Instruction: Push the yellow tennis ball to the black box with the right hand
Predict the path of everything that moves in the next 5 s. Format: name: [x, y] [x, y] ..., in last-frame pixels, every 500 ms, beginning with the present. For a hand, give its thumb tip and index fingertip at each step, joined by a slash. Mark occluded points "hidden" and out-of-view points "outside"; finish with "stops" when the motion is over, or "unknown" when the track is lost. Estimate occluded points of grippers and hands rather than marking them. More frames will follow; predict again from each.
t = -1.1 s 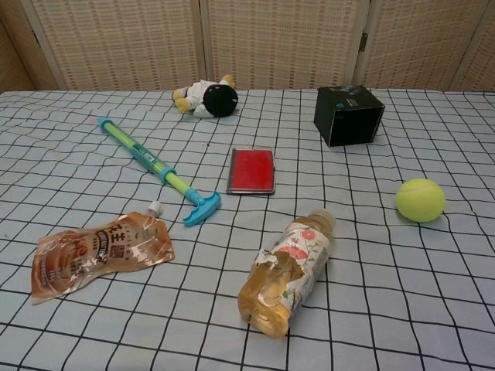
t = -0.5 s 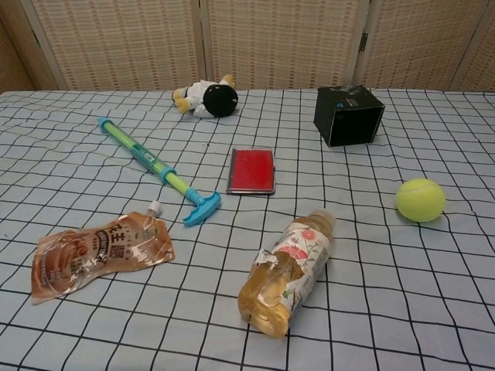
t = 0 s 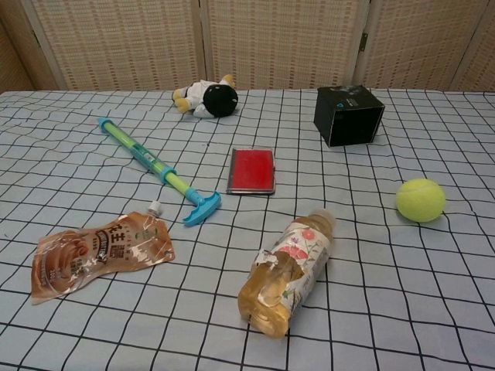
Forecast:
yellow tennis ball: [421, 200] [421, 200] [421, 200] [420, 199] [413, 190] [404, 175] [398, 161] [391, 150] [385, 143] [381, 139] [377, 137]
right robot hand: outside outside [488, 239]/[482, 235] [459, 240]/[450, 237] [448, 231]/[437, 227] [436, 213]/[427, 210] [427, 202]/[419, 200] [416, 188]/[410, 185] [415, 174]/[410, 174] [411, 165]/[405, 164] [403, 164]/[394, 161]

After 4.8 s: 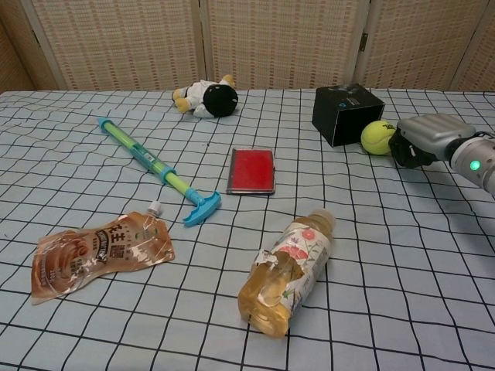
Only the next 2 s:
yellow tennis ball: [379, 138] [374, 135] [365, 132] [351, 119] [340, 117]
right robot hand: [407, 164]/[401, 163] [398, 163]/[383, 158] [375, 178]/[360, 148] [370, 180]/[350, 123] [378, 176]/[360, 111]

